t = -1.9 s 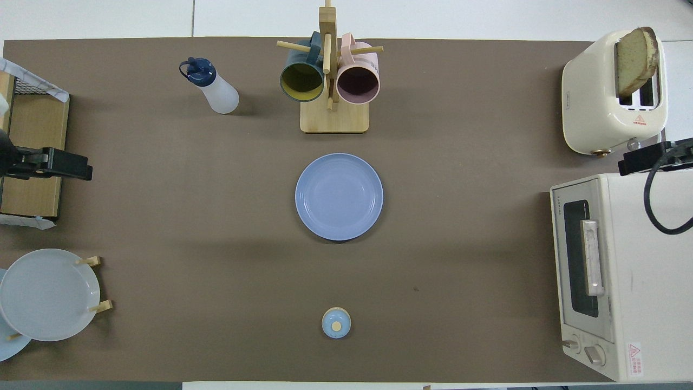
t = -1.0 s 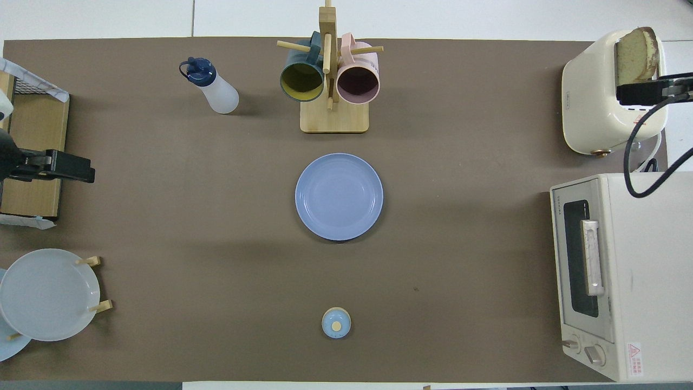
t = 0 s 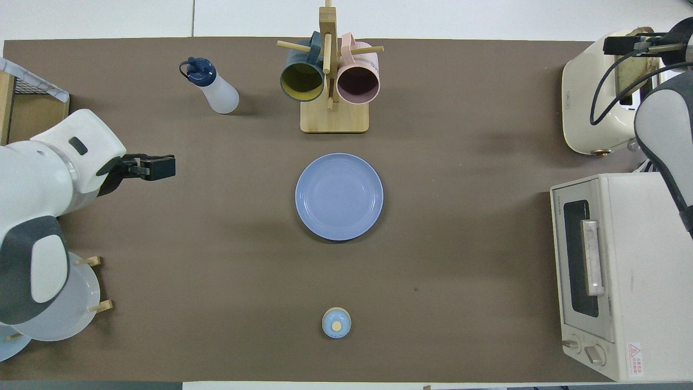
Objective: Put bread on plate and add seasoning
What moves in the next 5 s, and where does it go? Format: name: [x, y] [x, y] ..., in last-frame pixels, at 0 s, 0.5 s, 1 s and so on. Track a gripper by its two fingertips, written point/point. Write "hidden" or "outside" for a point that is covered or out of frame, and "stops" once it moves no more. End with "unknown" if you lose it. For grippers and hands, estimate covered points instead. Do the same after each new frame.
slice of bread: [636, 64] [636, 64] [636, 64] [638, 62] [602, 72] [465, 115] [347, 177] [329, 195] [341, 200] [351, 197] [359, 198]
seasoning bottle with blue cap: [213, 88] [213, 88] [213, 88] [213, 88] [213, 88] [213, 88] [213, 88] [213, 88] [212, 86] [204, 84] [196, 79]
robot's left gripper: [169, 158]/[119, 153] [217, 148]/[173, 143] [231, 131]/[193, 130] [234, 110]/[197, 113] [236, 92]/[198, 94] [232, 88]/[194, 90] [234, 89]/[196, 89] [234, 89]/[198, 89] [226, 86]/[206, 86] [218, 84]/[198, 84] [210, 80]/[191, 79]
robot's right gripper: [661, 40]/[609, 42] [672, 49]/[623, 47] [655, 56]/[630, 57] [654, 56]/[647, 57] [624, 55]/[619, 57] [469, 106]/[465, 108] [342, 179]/[338, 179] [334, 191]/[330, 192] [347, 197]/[343, 198] [366, 194]/[354, 195] [382, 185]/[340, 187]

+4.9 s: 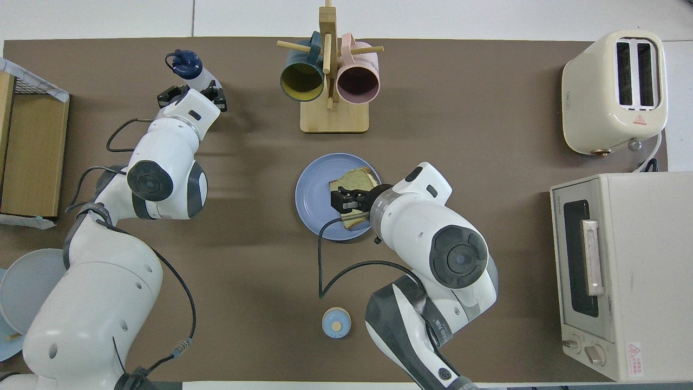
seasoning bottle with blue cap: [198, 81] [186, 69] [185, 73] [198, 104] [213, 155] [237, 195] [249, 214] [253, 221] stops
robot's left gripper: [211, 81]/[192, 80] [200, 73]/[180, 72] [200, 82]/[179, 78] [209, 122]/[189, 110] [218, 174]/[204, 156] [228, 212]/[221, 190] [246, 232]/[241, 209] [252, 237]/[248, 213] stops
robot's right gripper: [380, 188]/[341, 190] [379, 172]/[333, 174] [373, 168]/[322, 168] [377, 170]/[327, 163] [377, 167]/[325, 154] [346, 176]/[306, 158] [302, 189]/[270, 179] [288, 193]/[263, 186] [286, 191]/[267, 186] stops

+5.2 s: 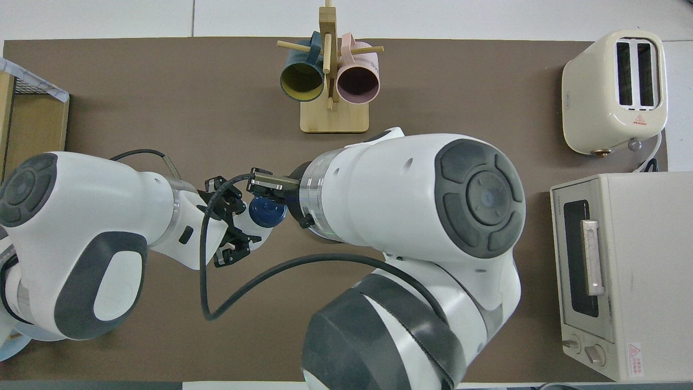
seasoning bottle with blue cap: [256, 223] [256, 222] [256, 221] [252, 219] [252, 220] [249, 218] [249, 206] [264, 195] [276, 194] [276, 196] [266, 200]
robot's left gripper: [255, 236]/[252, 212] [255, 235]/[251, 212] [256, 234]/[252, 211] [255, 230]/[251, 206] [256, 234]/[252, 210] [253, 235]/[249, 212] [237, 220]/[231, 197] [255, 205]/[249, 184] [261, 206]/[256, 185] [263, 206]/[261, 185] [247, 209]/[246, 187]
robot's right gripper: [287, 194]/[269, 189] [283, 197]/[274, 194] [283, 195]/[275, 193] [273, 187]/[266, 183] [277, 169]/[269, 164] [405, 146]/[364, 132] [588, 150]/[532, 148] [647, 181]/[587, 180] [658, 183]/[599, 179] [676, 192]/[615, 189] [673, 191]/[613, 188]

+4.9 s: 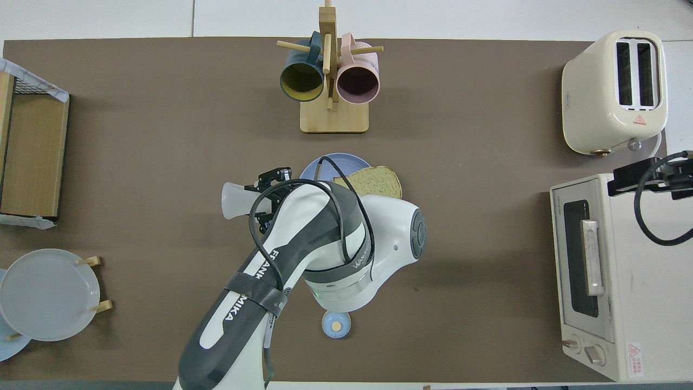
seasoning bottle with blue cap: [267, 199] [260, 200] [275, 200] [271, 205] [285, 211] [292, 212] [293, 210] [290, 206] [271, 190] [259, 182] [243, 176]
robot's left gripper: [249, 209]/[248, 188] [239, 210]/[238, 188] [252, 210]/[251, 188] [255, 216]/[256, 194] [274, 222]/[279, 201] [253, 201]/[258, 179] [250, 192]/[255, 171] [278, 215]/[286, 194] [250, 194]/[255, 172] [246, 195]/[250, 174] [229, 187]/[228, 164]

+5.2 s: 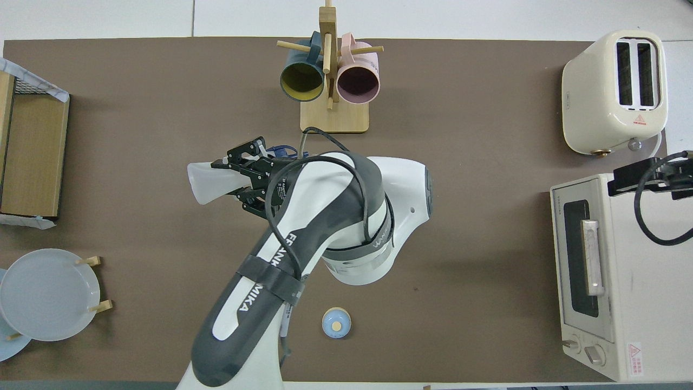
seasoning bottle with blue cap: [236, 173] [226, 147] [217, 114] [201, 81] [187, 72] [208, 82] [212, 88] [220, 96] stops
robot's left gripper: [221, 187]/[214, 164] [208, 172]/[190, 152] [215, 141]/[191, 127] [209, 92]/[184, 86] [201, 79]/[178, 77] [225, 83]/[204, 81] [227, 89]/[208, 87] [234, 99]/[215, 96] [234, 100]/[216, 97] [234, 101]/[217, 99] [243, 107]/[205, 101]

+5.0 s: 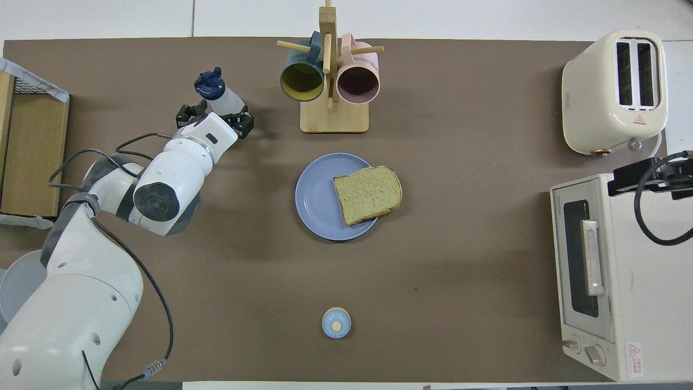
robot's left gripper: [243, 107]/[205, 101] [242, 113]/[205, 110] [264, 138]/[226, 133] [273, 141]/[232, 140] [261, 131]/[215, 139] [134, 143]/[77, 146] [56, 173]/outside [61, 173]/[2, 171] [63, 171]/[3, 169] [64, 176]/[5, 174] [58, 170]/outside

